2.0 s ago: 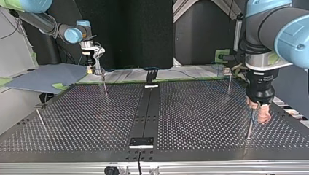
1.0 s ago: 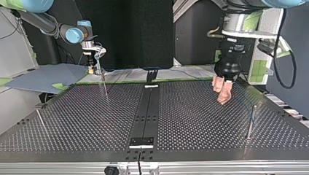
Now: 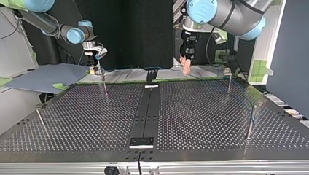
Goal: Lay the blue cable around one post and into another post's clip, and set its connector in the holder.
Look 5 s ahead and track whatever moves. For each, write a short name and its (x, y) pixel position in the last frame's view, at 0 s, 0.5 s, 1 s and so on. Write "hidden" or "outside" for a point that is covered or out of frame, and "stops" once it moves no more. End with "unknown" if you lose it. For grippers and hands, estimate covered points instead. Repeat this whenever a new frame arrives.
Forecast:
robot's left gripper: (185, 63) (175, 58) (165, 53) (152, 44) (138, 34) (135, 38) (139, 54) (136, 59) (132, 62) (130, 59) (126, 60)

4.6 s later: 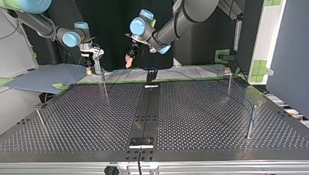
blue cable: (206, 85) (206, 85) (206, 85) (206, 85) (206, 85) (205, 85) (205, 85) (205, 86) (203, 87) (201, 88) (200, 90)
robot's left gripper: (129, 60) (126, 59) (123, 64) (125, 67) (126, 67) (124, 70) (125, 73) (124, 73) (128, 72) stops
robot's right gripper: (91, 71) (90, 71) (90, 71) (90, 70) (90, 70) (90, 70) (89, 70) (89, 70) (88, 71) (85, 73) (85, 72)

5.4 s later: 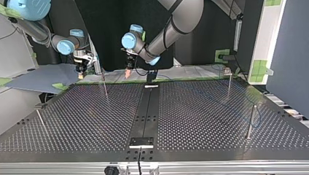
blue cable: (198, 91) (197, 93) (196, 96) (195, 98) (194, 100) (194, 100) (194, 99) (194, 98) (194, 96) (195, 93) (196, 92)
robot's left gripper: (128, 73) (129, 75) (130, 80) (134, 81) (132, 85) (133, 87) (133, 87) (134, 83) (130, 80) (125, 70) (131, 61)
robot's right gripper: (82, 75) (81, 78) (78, 80) (79, 77) (78, 79) (74, 85) (73, 87) (74, 86) (77, 86) (78, 86) (80, 86)

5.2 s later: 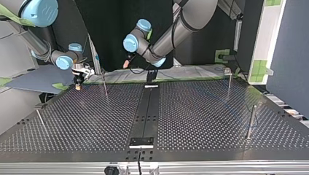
robot's left gripper: (128, 61) (122, 63) (120, 66) (120, 66) (120, 66) (120, 66) (120, 66) (120, 66) (119, 67) (119, 65) (120, 65)

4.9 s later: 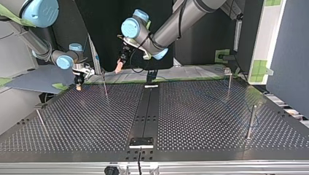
robot's left gripper: (120, 65) (124, 61) (137, 64) (156, 69) (178, 70) (199, 65) (213, 72) (224, 80) (239, 87) (253, 96) (264, 108)

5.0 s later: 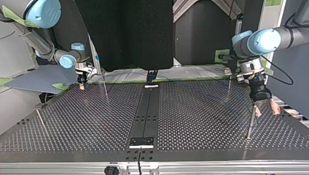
blue cable: (196, 92) (196, 92) (196, 92) (196, 92) (196, 92) (195, 93) (194, 93) (194, 95) (193, 96) (188, 100) (185, 103)
robot's left gripper: (264, 108) (258, 110) (256, 112) (253, 112) (251, 111) (251, 112) (250, 112) (249, 112) stops
robot's right gripper: (84, 86) (84, 86) (85, 86) (85, 86) (85, 86) (84, 87) (81, 87) (80, 83) (76, 88) (62, 98) (49, 101)

